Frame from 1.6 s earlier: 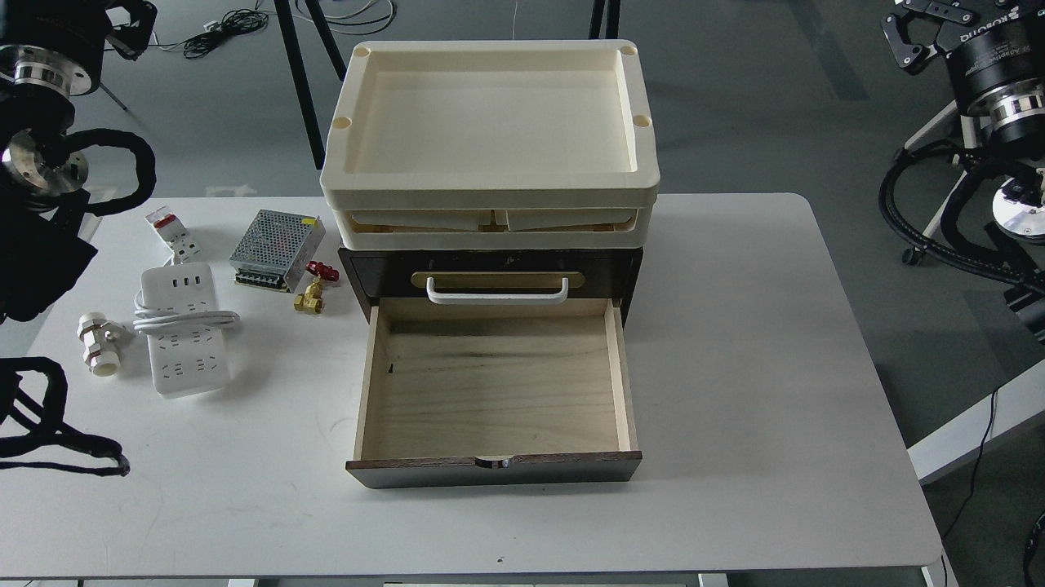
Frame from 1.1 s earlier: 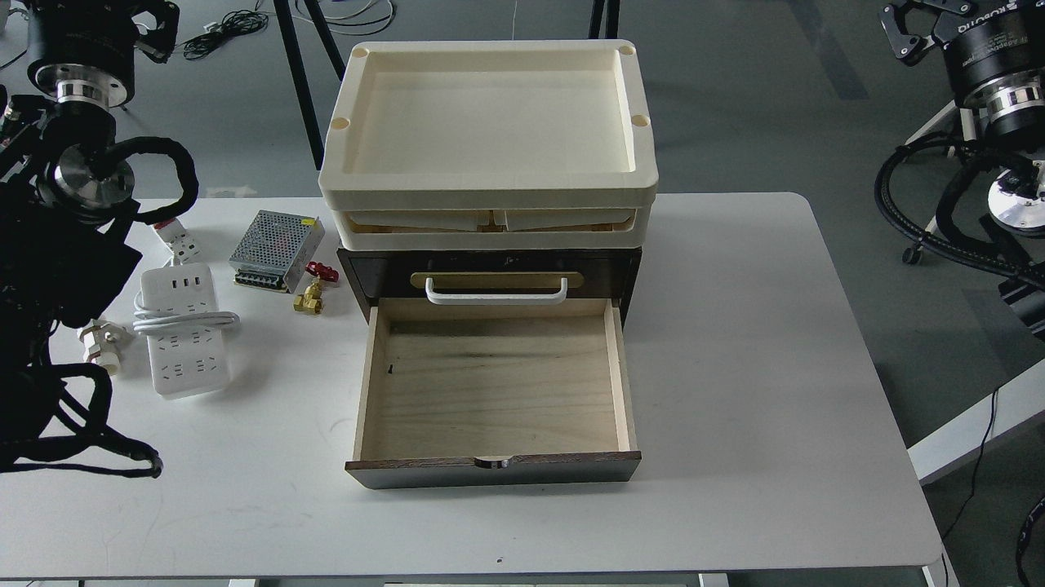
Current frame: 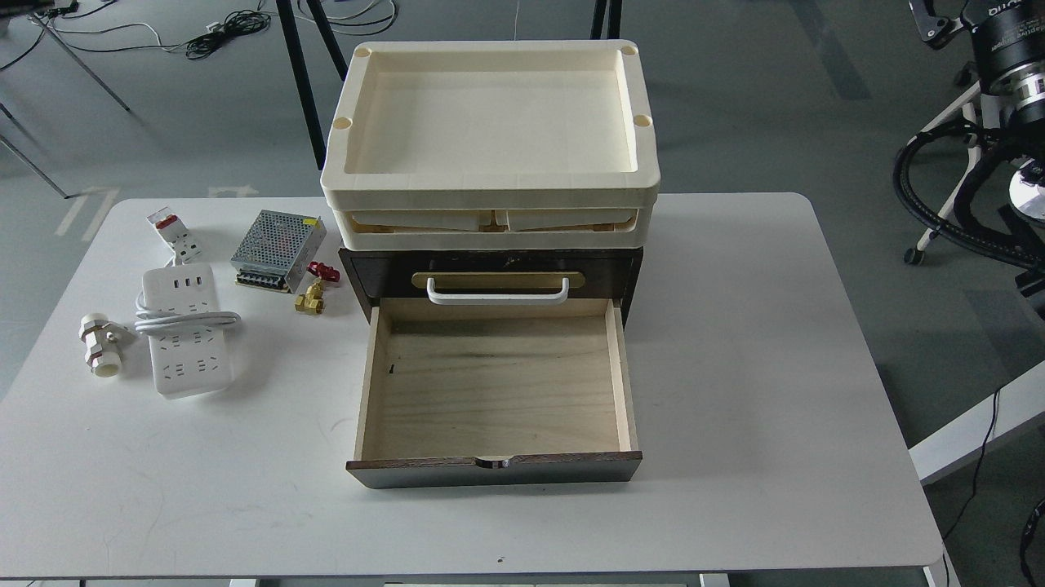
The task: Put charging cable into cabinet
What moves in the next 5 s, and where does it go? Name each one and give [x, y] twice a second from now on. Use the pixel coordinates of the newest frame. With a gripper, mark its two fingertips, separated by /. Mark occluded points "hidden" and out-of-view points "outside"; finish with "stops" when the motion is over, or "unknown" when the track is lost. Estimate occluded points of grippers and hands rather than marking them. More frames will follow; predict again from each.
white power strip with wrapped cable: [185, 329] [185, 329] [185, 329] [185, 329] [187, 329] [188, 329] [190, 329] [194, 329] [194, 325] [175, 305] [128, 253]
robot's left gripper: outside/[124, 15] [233, 287]/[183, 242] [237, 315]/[193, 269] [218, 330]/[178, 286] [194, 326]/[164, 293] [197, 317]/[172, 286] [198, 314]/[184, 298] [198, 309]/[192, 301] [200, 304]/[197, 299] [187, 284]/[184, 280] [111, 225]/[108, 221]

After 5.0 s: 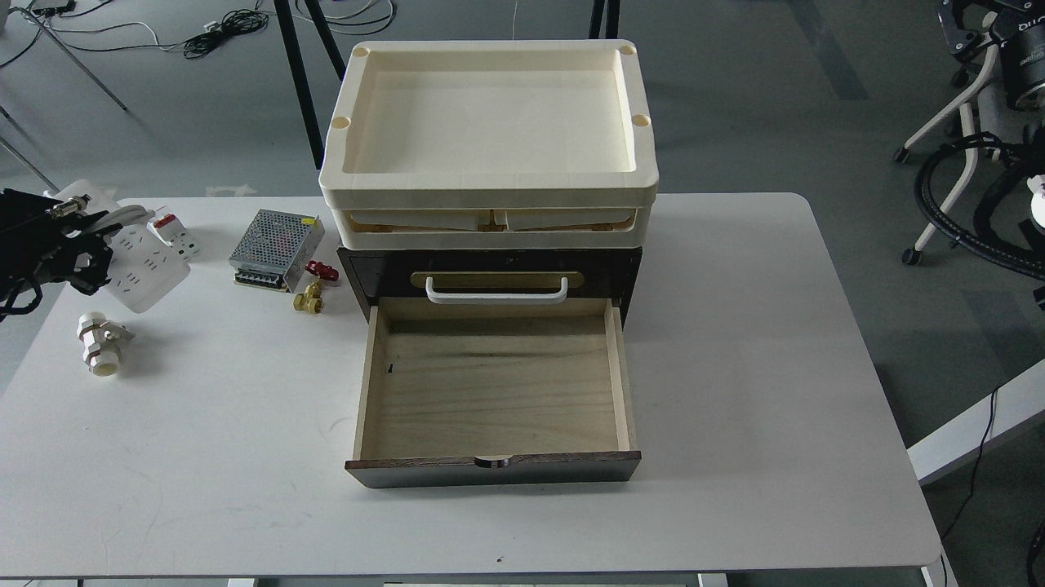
white power strip with wrapped cable: [119, 246] [59, 199] [14, 171] [105, 283] [269, 381] [381, 366] [456, 357] [481, 354] [480, 349] [480, 359] [480, 369]
robot's left gripper: [100, 215]/[97, 212] outside outside [84, 269]/[80, 267] [243, 333]/[240, 332] [355, 324]/[353, 323] [430, 305]/[428, 305] [455, 318]/[453, 318] [454, 314]/[452, 314] [443, 335]/[441, 335] [455, 331]/[453, 331]

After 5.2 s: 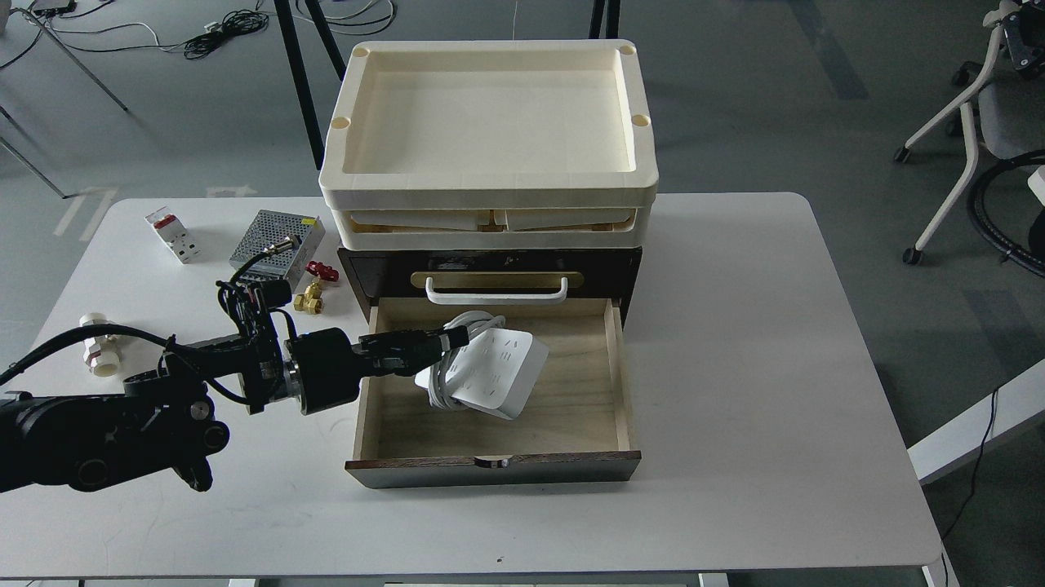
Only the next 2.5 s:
white power strip with wrapped cable: [482, 369] [483, 373] [498, 390] [508, 403] stops
robot's left gripper: [458, 331]/[456, 331] [464, 333]/[450, 332] [458, 334]/[437, 332] [377, 297]/[355, 300] outside/[216, 40] unknown

